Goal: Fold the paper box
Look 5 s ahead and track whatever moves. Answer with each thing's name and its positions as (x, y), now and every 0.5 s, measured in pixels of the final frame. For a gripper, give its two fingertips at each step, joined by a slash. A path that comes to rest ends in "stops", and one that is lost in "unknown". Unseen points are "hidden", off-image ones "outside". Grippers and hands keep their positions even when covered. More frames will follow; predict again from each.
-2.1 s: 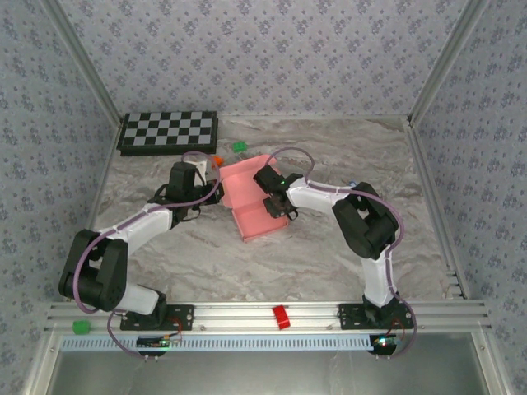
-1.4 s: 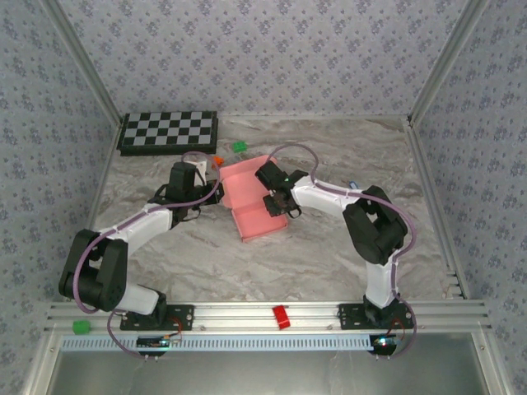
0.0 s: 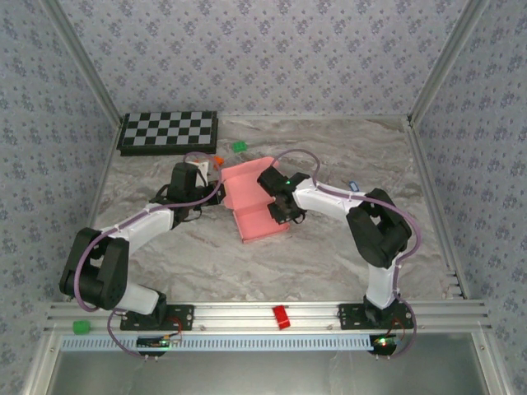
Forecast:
robot's left gripper: (223, 189)/(223, 189) (224, 190)/(224, 190) (224, 190)/(224, 190) (225, 191)/(225, 191) (225, 190)/(225, 190) (225, 189)/(225, 189) (229, 187)/(229, 187) (224, 184)/(236, 182) (197, 175)/(214, 173) (183, 190)/(201, 186) (184, 191)/(201, 187)
robot's right gripper: (284, 217)/(289, 214) (286, 220)/(290, 218) (286, 220)/(289, 218) (288, 220)/(290, 218) (287, 220)/(290, 219) (286, 221)/(294, 218) (282, 216)/(294, 212) (288, 209)/(301, 206) (316, 193)/(329, 191) (343, 186)/(354, 187) (352, 181)/(362, 181)

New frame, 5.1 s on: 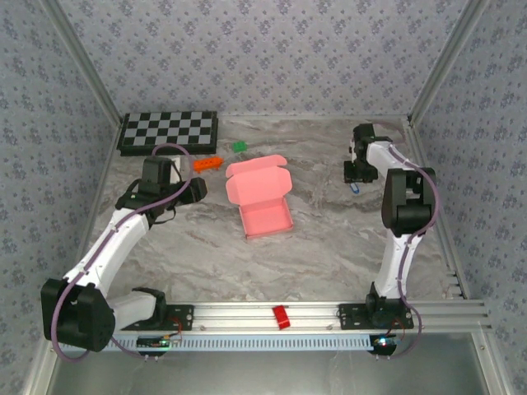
key with blue tag: (355, 188) (355, 188) hidden hidden hidden hidden hidden hidden hidden hidden (270, 223)
robot's right gripper: (351, 181)/(361, 181) (348, 186)/(358, 185) (350, 186)/(357, 186) (351, 187)/(356, 187) (353, 194)/(353, 194) (339, 188)/(339, 188) (309, 199)/(309, 199) (277, 213)/(277, 213) (264, 221)/(265, 221) (267, 224)/(270, 222) (268, 218)/(275, 213)

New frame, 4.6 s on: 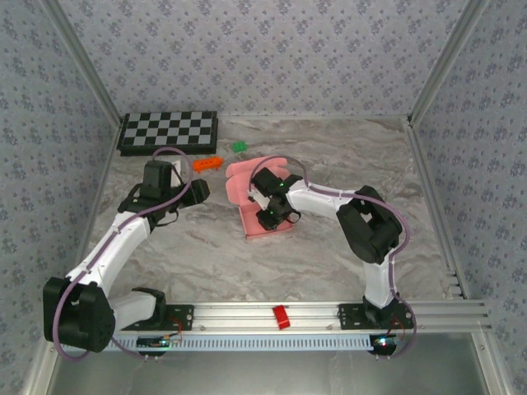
robot's left gripper: (188, 193)/(204, 188) (193, 195)/(209, 191) (209, 190)/(224, 188) (222, 183)/(232, 182) (228, 183)/(234, 182) (236, 176)/(239, 175) (237, 172)/(244, 171) (234, 161)/(245, 162) (239, 169)/(249, 170) stops
robot's right gripper: (267, 224)/(272, 221) (267, 215)/(275, 209) (285, 192)/(295, 190) (301, 197)/(311, 196) (305, 199)/(314, 198) (309, 201)/(319, 200) (316, 194)/(326, 195) (305, 174)/(317, 172) (299, 174)/(308, 173) (293, 176)/(302, 175) (293, 177)/(299, 177)

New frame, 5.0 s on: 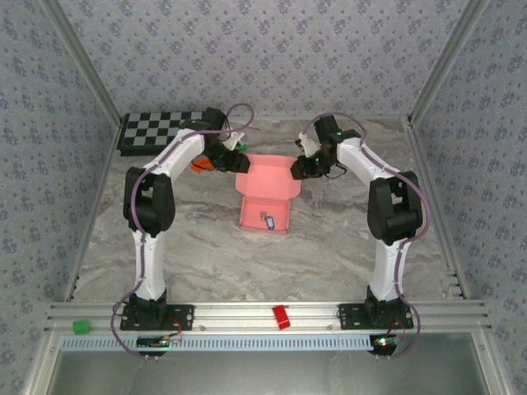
pink paper box: (268, 193) (268, 193) (268, 191) (267, 182) (266, 173) (265, 173) (266, 173) (265, 175) (265, 177) (265, 179) (265, 182)
key with blue tag: (268, 221) (269, 221) (270, 219) (269, 210) (269, 202) (270, 199) (271, 198) (269, 199) stops
robot's left gripper: (240, 172)/(247, 172) (241, 173)/(246, 173) (243, 173)/(245, 173) (241, 162)/(241, 162) (240, 157)/(240, 157) (240, 157)/(240, 157) (241, 158)/(243, 158) (242, 163)/(245, 163) (242, 166)/(245, 166) stops
robot's right gripper: (293, 177)/(299, 177) (294, 177)/(298, 176) (295, 176)/(297, 176) (291, 163)/(293, 163) (289, 156)/(289, 156) (287, 154)/(288, 154) (289, 155)/(289, 155) (288, 159)/(289, 159) (288, 163)/(290, 162) (288, 165)/(290, 164) (288, 167)/(290, 167)

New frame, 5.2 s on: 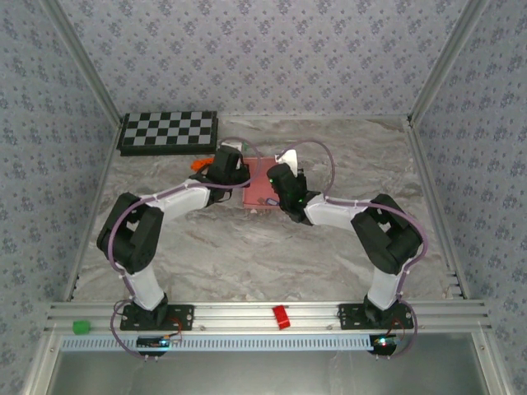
pink paper box: (265, 183) (265, 186) (265, 187) (263, 190) (262, 192) (262, 193) stops
robot's left gripper: (243, 171)/(245, 171) (243, 175)/(246, 175) (243, 177)/(245, 177) (242, 179)/(243, 179) (241, 186)/(243, 186) (240, 191)/(242, 191) (239, 194)/(241, 194) (237, 195)/(243, 195) (233, 196)/(245, 197) (226, 200)/(242, 200) (213, 202)/(230, 203)
robot's right gripper: (287, 168)/(290, 168) (288, 174)/(290, 173) (287, 176)/(289, 175) (285, 177)/(288, 177) (284, 182)/(287, 182) (284, 188)/(287, 188) (284, 190)/(288, 190) (284, 195)/(292, 194) (283, 198)/(294, 197) (282, 201)/(297, 200) (292, 207)/(307, 206)

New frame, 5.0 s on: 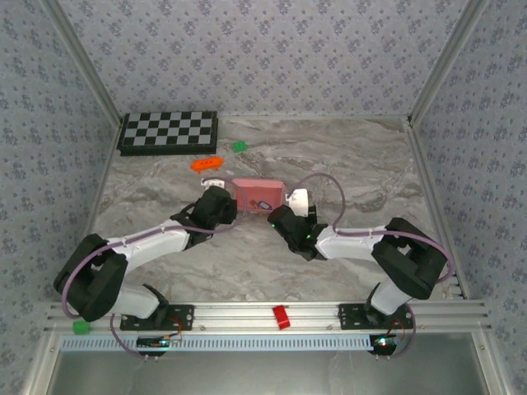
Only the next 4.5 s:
pink paper box: (259, 195) (259, 195) (259, 195) (258, 196) (258, 197) (258, 199) (257, 200) (256, 202) stops
robot's left gripper: (212, 202)/(230, 203) (187, 187)/(206, 184) (212, 166)/(231, 165) (227, 178)/(242, 178) (228, 192)/(241, 191) (231, 197)/(242, 196) (229, 201)/(240, 199) (231, 213)/(241, 211) (225, 213)/(242, 211) (219, 191)/(238, 191)
robot's right gripper: (292, 207)/(308, 206) (308, 195)/(323, 195) (294, 170)/(309, 170) (279, 179)/(291, 178) (279, 188)/(290, 188) (278, 196)/(289, 195) (274, 191)/(283, 190) (265, 186)/(274, 184) (272, 178)/(283, 176) (298, 199)/(310, 198)

